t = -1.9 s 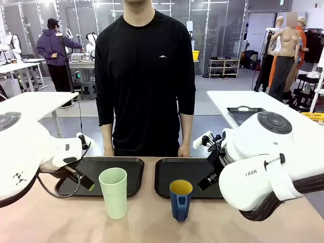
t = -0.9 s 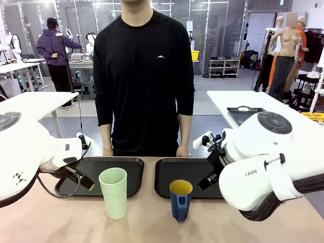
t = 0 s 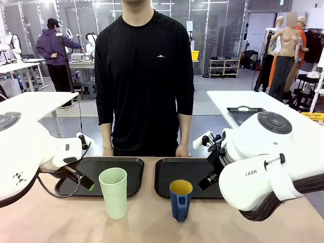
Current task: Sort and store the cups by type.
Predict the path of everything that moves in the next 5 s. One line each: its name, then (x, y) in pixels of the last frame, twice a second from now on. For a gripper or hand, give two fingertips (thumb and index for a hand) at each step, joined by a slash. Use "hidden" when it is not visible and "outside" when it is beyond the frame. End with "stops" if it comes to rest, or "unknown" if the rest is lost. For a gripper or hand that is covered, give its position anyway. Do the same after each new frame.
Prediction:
hand on the left: (112, 161)/(109, 167) (112, 161)/(109, 167) (112, 161)/(109, 167) (112, 161)/(109, 167) (112, 161)/(109, 167) (112, 161)/(109, 167) (112, 161)/(109, 167) (112, 161)/(108, 167) (97, 108)/(91, 112) (116, 126)/(110, 141) (121, 137)/(114, 155)
hand on the right: (177, 159)/(181, 165) (176, 158)/(180, 164) (176, 158)/(180, 164) (176, 158)/(180, 164) (177, 158)/(181, 164) (177, 158)/(181, 164) (176, 158)/(180, 164) (176, 158)/(180, 165) (177, 159)/(181, 165) (174, 155)/(178, 158) (175, 151)/(178, 154)
robot's left gripper: (91, 187)/(75, 176) (93, 172)/(76, 160) (95, 151)/(77, 137) (96, 154)/(78, 138) (68, 152)/(47, 141) (42, 165)/(19, 160) stops
robot's right gripper: (218, 175)/(201, 187) (225, 158)/(207, 171) (234, 137)/(213, 153) (234, 135)/(214, 153) (262, 137)/(240, 151) (271, 156)/(250, 167) stops

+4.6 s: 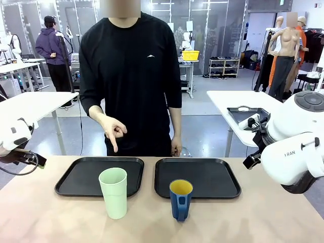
hand on the left: (121, 134)/(116, 151) (120, 138)/(114, 155) (123, 138)/(115, 155) (125, 139)/(116, 155) (127, 139)/(117, 154) (126, 138)/(116, 154) (126, 138)/(117, 153) (128, 137)/(118, 152) (128, 137)/(118, 152) (127, 139)/(117, 155) (125, 140)/(115, 155)
hand on the right: (173, 154)/(177, 156) (176, 151)/(178, 153) (178, 153)/(181, 157) (181, 156)/(184, 160) (183, 158)/(187, 164) (181, 157)/(184, 163) stops
robot's left gripper: (43, 166)/(20, 162) (43, 166)/(20, 162) (43, 166)/(20, 162) (43, 177)/(27, 165) (24, 202)/(27, 181) (23, 210)/(34, 188) (25, 210)/(36, 187) (35, 207)/(45, 185) (61, 200)/(67, 178) (73, 204)/(83, 182) (76, 200)/(88, 181)

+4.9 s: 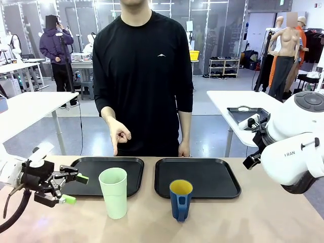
hand on the left: (125, 140)/(115, 155) (123, 140)/(113, 156) (124, 140)/(114, 155) (126, 140)/(116, 156) (127, 141)/(117, 156) (129, 141)/(119, 156) (129, 141)/(120, 156) (130, 141)/(120, 156) (130, 140)/(120, 155) (129, 140)/(119, 155) (126, 137)/(120, 148)
robot's left gripper: (75, 202)/(88, 182) (79, 198)/(90, 179) (80, 198)/(90, 179) (81, 201)/(92, 182) (88, 203)/(99, 186) (95, 201)/(105, 185) (103, 204)/(112, 188) (109, 206)/(117, 190) (116, 210)/(124, 194) (122, 208)/(129, 192) (126, 206)/(131, 194)

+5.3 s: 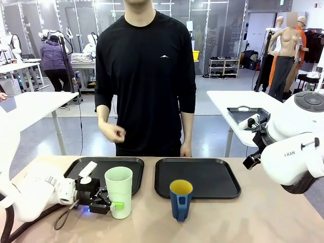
light green cup: (119, 192) (115, 188) (111, 184) (107, 179) (107, 179) (107, 179) (107, 179) (107, 179) (115, 175) (136, 164) (157, 152)
hand on the left: (124, 134)/(121, 140) (120, 142)/(117, 149) (116, 151)/(113, 158) (111, 160)/(109, 167) (111, 160)/(109, 167) (111, 159)/(108, 166) (109, 158)/(106, 166) (107, 158)/(105, 166) (110, 158)/(107, 165) (112, 157)/(109, 165) (114, 157)/(111, 165)
hand on the right: (181, 157)/(185, 162) (180, 157)/(183, 163) (178, 158)/(182, 163) (176, 158)/(180, 164) (167, 146)/(171, 152) (165, 138)/(173, 148) (169, 135)/(182, 151) stops
robot's left gripper: (127, 204)/(131, 196) (123, 201)/(130, 187) (113, 195)/(122, 179) (112, 196)/(121, 180) (112, 196)/(121, 180) (112, 196)/(121, 180) (112, 196)/(121, 180) (112, 196)/(121, 180) (112, 196)/(121, 180) (135, 181)/(140, 167) (163, 166)/(165, 154)

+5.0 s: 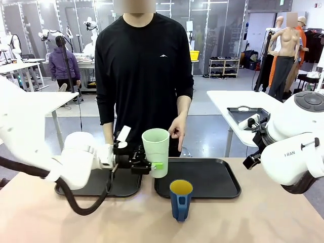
light green cup: (157, 152) (168, 151) (172, 151) (173, 151) (176, 152) (179, 155) (181, 159) stops
hand on the right: (169, 134)/(180, 151) (170, 134)/(180, 151) (170, 134)/(180, 151) (169, 134)/(180, 151) (169, 134)/(180, 151) (169, 134)/(180, 151) (169, 134)/(180, 151) (169, 134)/(181, 151) (169, 134)/(181, 151) (173, 139)/(183, 153) (181, 150)/(186, 158)
robot's left gripper: (163, 166)/(165, 154) (177, 164)/(177, 152) (181, 162)/(180, 151) (181, 163)/(180, 151) (182, 163)/(181, 152) (189, 166)/(187, 155) (189, 169)/(187, 159) stops

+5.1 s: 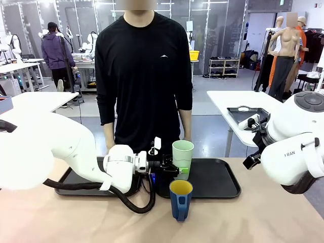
black tray: (101, 177) (100, 176) (97, 176) (93, 177) stops
robot's left gripper: (189, 171)/(186, 160) (188, 173)/(185, 162) (182, 175)/(179, 163) (177, 170)/(174, 158) (175, 168)/(172, 156) (164, 166)/(160, 153) (140, 163)/(138, 149) (111, 158)/(111, 144) stops

